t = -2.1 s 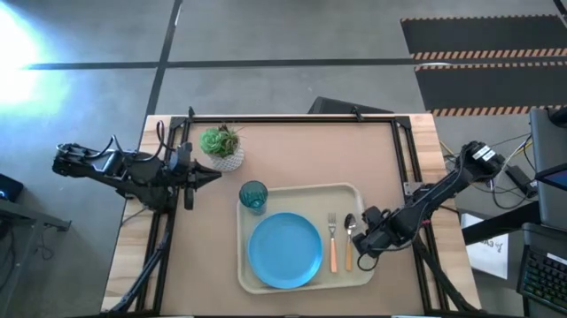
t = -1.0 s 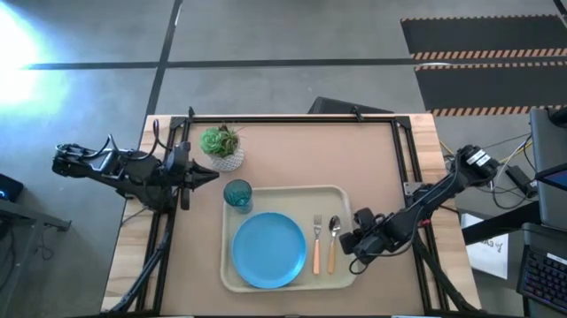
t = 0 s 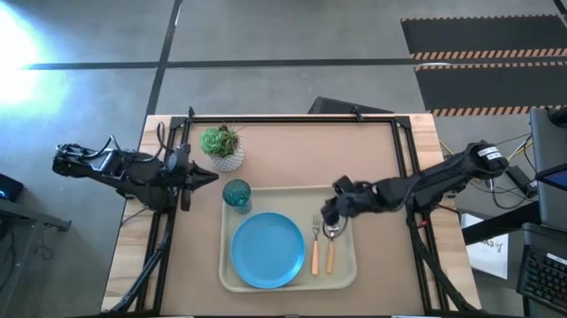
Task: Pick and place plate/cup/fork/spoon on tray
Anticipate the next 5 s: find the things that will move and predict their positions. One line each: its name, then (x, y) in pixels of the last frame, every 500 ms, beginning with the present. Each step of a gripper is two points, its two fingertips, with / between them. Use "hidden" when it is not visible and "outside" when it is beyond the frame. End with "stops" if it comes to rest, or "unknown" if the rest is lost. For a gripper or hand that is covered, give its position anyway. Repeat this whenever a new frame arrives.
beige tray: (287, 238) (287, 238) (287, 238) (287, 238) (289, 238) (291, 238) (291, 238) (291, 238) (294, 238) (296, 238) (299, 238)
teal cup: (237, 196) (237, 196) (237, 196) (237, 196) (238, 196) (240, 195) (240, 195) (240, 195) (242, 196) (245, 196) (249, 196)
robot's left gripper: (217, 175)/(217, 175) (197, 200)/(197, 200) (215, 227)/(215, 227) (215, 229)/(215, 229) (224, 230)/(224, 230) (228, 227)/(228, 227) (232, 225)/(232, 225) (224, 226)/(224, 226) (228, 229)/(228, 229) (235, 231)/(235, 231) (233, 225)/(233, 225)
robot's right gripper: (325, 203)/(325, 203) (324, 178)/(324, 178) (335, 153)/(335, 153) (333, 157)/(333, 157) stops

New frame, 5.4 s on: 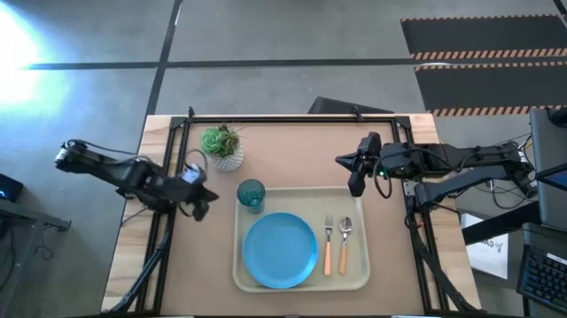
robot's left gripper: (220, 200)/(220, 200) (208, 173)/(208, 173) (196, 167)/(196, 167) (191, 164)/(191, 164) (171, 172)/(171, 172) (183, 204)/(183, 204) (201, 211)/(201, 211) (208, 214)/(208, 214) (209, 213)/(209, 213) (210, 211)/(210, 211) (211, 209)/(211, 209)
robot's right gripper: (336, 159)/(336, 159) (337, 155)/(337, 155) (352, 150)/(352, 150) (359, 159)/(359, 159) (376, 172)/(376, 171) (366, 192)/(366, 191) (355, 194)/(355, 194) (352, 196)/(352, 196) (356, 199)/(356, 199) (374, 194)/(374, 194) (372, 197)/(372, 197)

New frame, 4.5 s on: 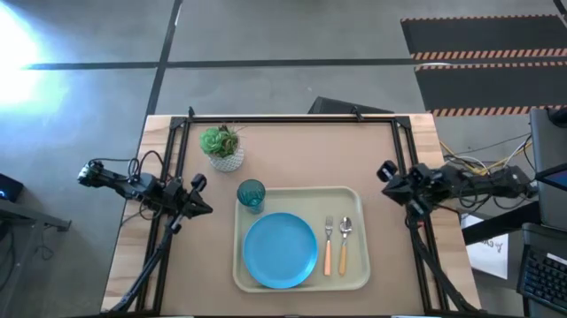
robot's left gripper: (210, 211)/(210, 211) (211, 209)/(211, 209) (213, 207)/(213, 207) (215, 205)/(215, 205) (217, 192)/(217, 192) (230, 185)/(230, 185) (231, 195)/(231, 195) (238, 199)/(238, 199) (232, 202)/(232, 202) (214, 198)/(214, 198) (211, 194)/(211, 194)
robot's right gripper: (374, 194)/(374, 194) (372, 197)/(372, 197) (362, 201)/(362, 200) (360, 197)/(360, 197) (358, 185)/(357, 185) (362, 159)/(362, 159) (359, 188)/(359, 188) (351, 194)/(350, 194) stops

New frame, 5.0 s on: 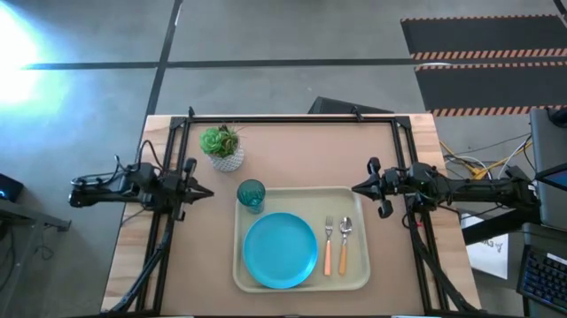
robot's left gripper: (211, 194)/(211, 194) (216, 197)/(216, 197) (220, 200)/(220, 200) stops
robot's right gripper: (350, 190)/(350, 190) (350, 191)/(350, 190) (350, 191)/(350, 191) (349, 192)/(349, 192) (350, 197)/(350, 197) (349, 208)/(349, 208) (356, 202)/(356, 201) (359, 197)/(359, 197) (364, 194)/(364, 194) (360, 199)/(360, 199) (359, 201)/(359, 201)

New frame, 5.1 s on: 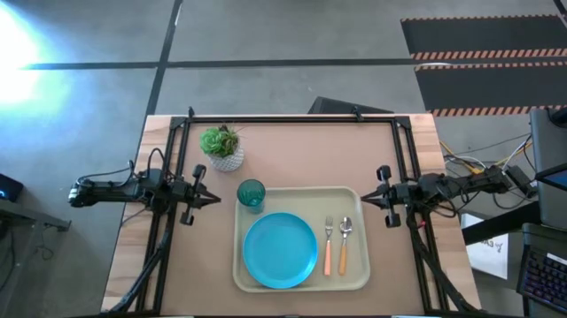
robot's right gripper: (359, 201)/(359, 201) (359, 201)/(359, 201) (359, 201)/(359, 201) (359, 201)/(359, 201) (359, 201)/(359, 201) (370, 224)/(370, 224) (400, 248)/(400, 248) stops

